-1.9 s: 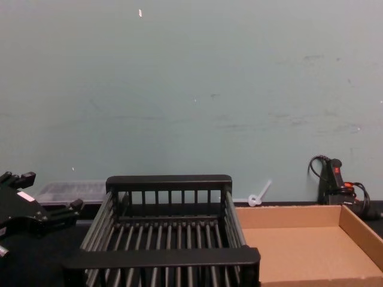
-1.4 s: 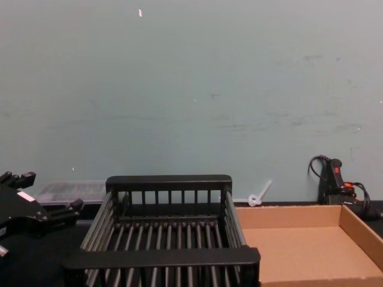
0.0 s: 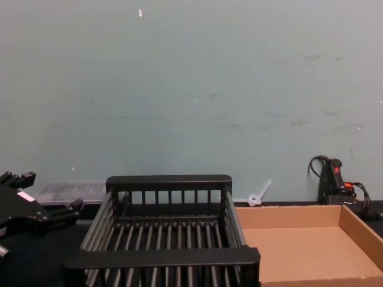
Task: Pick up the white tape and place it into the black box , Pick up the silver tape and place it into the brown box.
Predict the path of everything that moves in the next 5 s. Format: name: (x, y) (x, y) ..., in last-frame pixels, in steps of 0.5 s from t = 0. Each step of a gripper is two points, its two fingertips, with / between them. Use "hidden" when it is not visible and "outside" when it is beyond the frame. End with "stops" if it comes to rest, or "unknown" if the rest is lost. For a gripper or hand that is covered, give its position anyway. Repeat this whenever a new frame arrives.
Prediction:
white tape roll: hidden hidden hidden hidden hidden hidden (368, 276) (320, 229) (264, 199) (224, 194) (199, 196)
right gripper: outside outside outside outside outside outside outside (334, 209)/(339, 204) (279, 182)/(284, 176) (238, 176)/(244, 172) (213, 178)/(218, 173)

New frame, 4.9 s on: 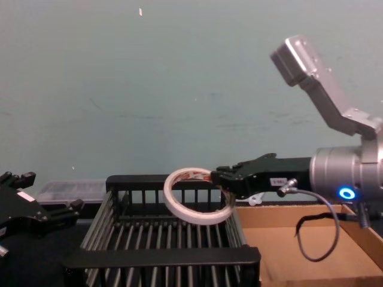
white tape roll: (199, 196) (198, 196) (190, 251) (195, 257) stops
right gripper: (213, 178)/(218, 173) (211, 178)/(217, 173) (206, 181)/(220, 170) (199, 186)/(227, 166) (203, 186)/(237, 163) (234, 181)/(269, 159) (269, 199)/(304, 174) (291, 245)/(324, 213) (298, 283)/(328, 262) (302, 286)/(330, 286) outside

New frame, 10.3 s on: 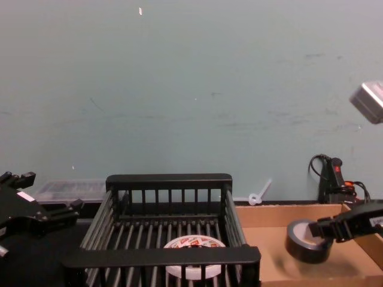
silver tape roll: (309, 241) (310, 250) (310, 259) (311, 263) stops
right gripper: (311, 230)/(318, 225) (309, 232)/(321, 225) (306, 235)/(323, 225) (302, 237)/(328, 224) (297, 239)/(333, 222) (303, 231)/(341, 212) (331, 200)/(373, 177) (347, 213)/(382, 187) stops

